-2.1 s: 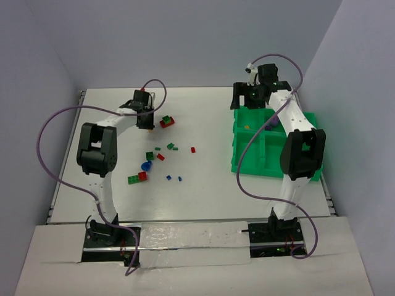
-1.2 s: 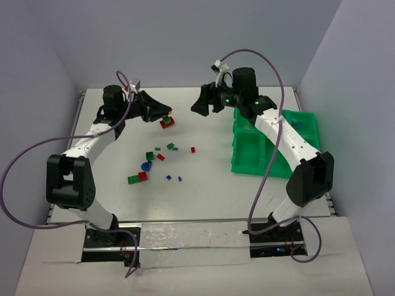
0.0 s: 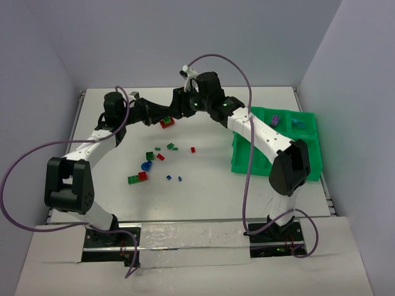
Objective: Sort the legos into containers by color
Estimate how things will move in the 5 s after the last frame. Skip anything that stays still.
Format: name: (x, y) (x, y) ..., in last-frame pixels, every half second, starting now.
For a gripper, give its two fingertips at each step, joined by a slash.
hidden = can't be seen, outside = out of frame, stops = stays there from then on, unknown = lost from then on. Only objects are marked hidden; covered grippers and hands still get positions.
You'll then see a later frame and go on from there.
small orange brick: hidden hidden hidden hidden hidden (244, 125) hidden (239, 118) stops
robot's left gripper: (172, 111)/(171, 108) (172, 115)/(172, 112) (169, 126)/(170, 108) (146, 107)/(161, 99) (136, 115)/(155, 115) (135, 121)/(154, 124) (142, 140)/(157, 149) (146, 148)/(156, 159) (149, 153)/(156, 162) (151, 154)/(154, 157) (151, 149)/(158, 158)
robot's right gripper: (165, 113)/(173, 110) (167, 117)/(171, 115) (177, 118)/(179, 117) (233, 112)/(236, 111) (245, 123)/(248, 123) (245, 121)/(250, 120) (238, 120)/(256, 118) (235, 113)/(253, 111) (234, 115)/(251, 114) stops

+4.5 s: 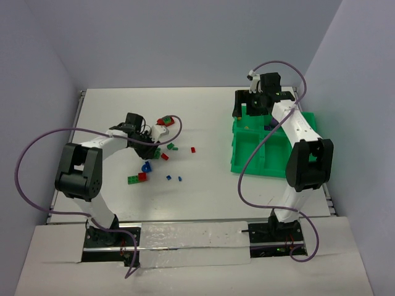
dark green square brick: (156, 155) hidden hidden (157, 150) (159, 138) (175, 142) (181, 142) (188, 143) hidden hidden hidden
robot's left gripper: (151, 155)/(153, 158) (150, 149)/(158, 159) (153, 152)/(159, 159) (152, 150)/(157, 155) (155, 137)/(159, 143) (172, 140)/(175, 147) (176, 142)/(179, 149) (171, 135)/(179, 152) (149, 140)/(160, 154) (144, 144)/(156, 157) (136, 150)/(148, 162)
robot's right gripper: (233, 115)/(251, 114) (232, 116)/(249, 114) (232, 116)/(249, 114) (232, 116)/(249, 114) (211, 129)/(225, 129) (182, 134)/(190, 137) (174, 141)/(179, 145) (183, 142)/(184, 143) (270, 129)/(274, 130) (306, 144)/(312, 144) (306, 148)/(311, 148)

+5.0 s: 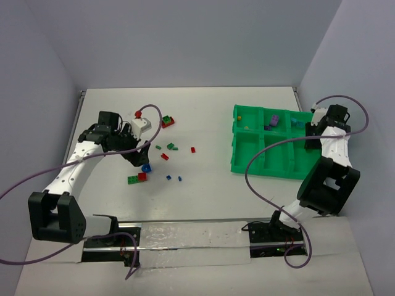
long green brick: (135, 179) (135, 179) (135, 179) (135, 179) (135, 179) (136, 179) (154, 168) (166, 161) (171, 162) stops
red square brick: (143, 176) (143, 176) (143, 176) (143, 176) (143, 176) (144, 176) (161, 164) (173, 158) (178, 160) stops
robot's left gripper: (136, 149)/(149, 161) (125, 156)/(137, 168) (122, 168)/(130, 183) (129, 172)/(133, 186) (132, 176)/(134, 186) (133, 175)/(134, 182) (151, 159)/(152, 167) (164, 157)/(166, 165) (169, 160)/(170, 167) stops
robot's right gripper: (306, 148)/(312, 148) (299, 151)/(314, 152) (286, 143)/(306, 142) (271, 135)/(290, 134) (265, 135)/(283, 135) (249, 131)/(263, 131) (210, 138)/(218, 140) (184, 151)/(188, 154) (178, 154)/(181, 156) (178, 159)/(180, 160) (178, 161)/(179, 162)

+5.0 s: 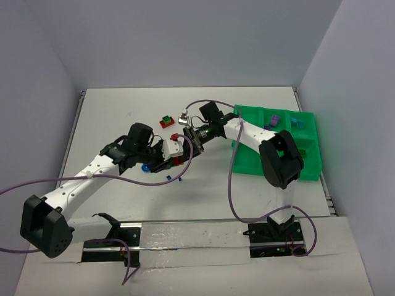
long green brick: (170, 163) (171, 162) (173, 157) (175, 153) (179, 153) (183, 152) (187, 154) (189, 155) (227, 138) hidden hidden
red square brick: (178, 160) (199, 149) (251, 143) (280, 146) (276, 148) (271, 151) stops
robot's left gripper: (169, 160)/(171, 167) (165, 162)/(168, 169) (168, 160)/(171, 167) (171, 153)/(174, 159) (172, 152)/(175, 158) (179, 150)/(182, 157) (184, 153)/(186, 160) (184, 152)/(187, 160) (174, 140)/(184, 159) (163, 129)/(177, 141) (163, 127)/(178, 138)
robot's right gripper: (178, 161)/(179, 162) (203, 139)/(204, 140) (258, 139)/(262, 140) (277, 146)/(282, 146) (267, 139)/(283, 139) (208, 144)/(214, 145) (190, 149)/(194, 150) (189, 153)/(190, 153) (229, 136)/(231, 136) (308, 138)/(311, 139) (310, 151)/(313, 151)

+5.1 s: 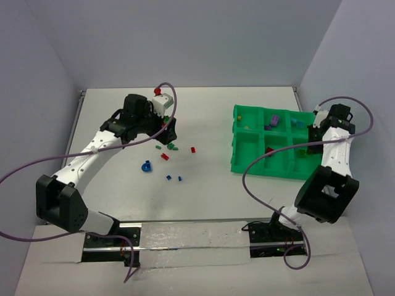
long red brick: (167, 123) (167, 123) (167, 123) (167, 123) (167, 123) (168, 123) (177, 124) (184, 129) (188, 133) (195, 139) (203, 146)
green square brick: (166, 119) (166, 119) (166, 119) (166, 119) (166, 119) (167, 119) (175, 120) (181, 125) (185, 128) (181, 121) (174, 111)
robot's left gripper: (161, 126)/(176, 137) (142, 110)/(159, 117) (149, 111)/(160, 119) (160, 111)/(169, 119) (165, 116)/(171, 122) (165, 120)/(169, 123) (173, 121)/(176, 124) (180, 127)/(180, 129) (185, 130)/(185, 131) (186, 131)/(186, 133) (175, 117)/(175, 119)
robot's right gripper: (308, 152)/(312, 153) (297, 151)/(312, 152) (289, 135)/(310, 135) (282, 133)/(303, 133) (281, 134)/(301, 134) (280, 134)/(301, 135) (250, 128)/(265, 127) (208, 132)/(213, 127) (191, 138)/(193, 132) (189, 136)/(190, 134) (197, 147)/(197, 145)

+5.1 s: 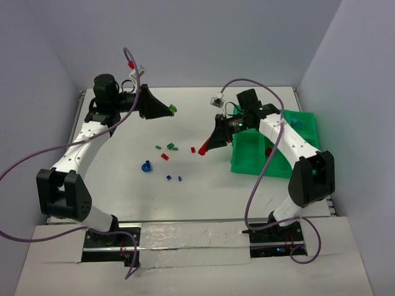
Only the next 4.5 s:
long red brick: (204, 147) (264, 142) (279, 151) (276, 159) (272, 165) stops
green square brick: (172, 109) (180, 119) (187, 125) (188, 126) hidden hidden hidden hidden (267, 136) hidden
robot's left gripper: (171, 111)/(172, 112) (182, 123)/(185, 126) (184, 125)/(187, 128) (185, 126)/(189, 130) (188, 130)/(191, 136) (193, 137)/(196, 145) (196, 140)/(198, 148) (187, 131)/(197, 149) (164, 128)/(177, 142) (164, 131)/(177, 142)
robot's right gripper: (205, 147)/(206, 145) (267, 142)/(273, 140) (278, 152)/(284, 150) (269, 151)/(286, 145) (226, 125)/(235, 124) (198, 141)/(203, 143) (194, 141)/(196, 142) (200, 143)/(201, 143) (272, 137)/(276, 136) (307, 149)/(313, 149)

